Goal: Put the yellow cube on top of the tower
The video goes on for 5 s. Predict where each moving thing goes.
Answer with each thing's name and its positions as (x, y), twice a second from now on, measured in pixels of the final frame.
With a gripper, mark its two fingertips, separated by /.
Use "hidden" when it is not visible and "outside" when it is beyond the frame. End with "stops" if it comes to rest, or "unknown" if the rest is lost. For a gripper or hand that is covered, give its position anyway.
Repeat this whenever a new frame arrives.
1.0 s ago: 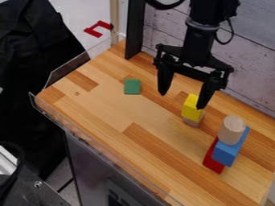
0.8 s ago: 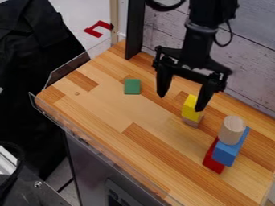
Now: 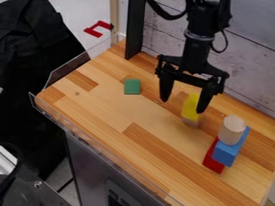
yellow cube: (193, 108) (193, 108) (193, 108) (191, 107) (187, 92) (190, 63) (218, 65) (231, 87) (238, 108) (236, 112) (235, 114)
black robot gripper: (165, 101)/(199, 113) (169, 101)/(203, 111) (173, 105)/(207, 115) (174, 112)/(202, 120) (173, 101)/(198, 107) (174, 73)/(202, 80) (198, 75)/(228, 86) (211, 95)/(240, 108) (217, 115)/(245, 129) (215, 118)/(244, 133) (215, 121)/(244, 135)

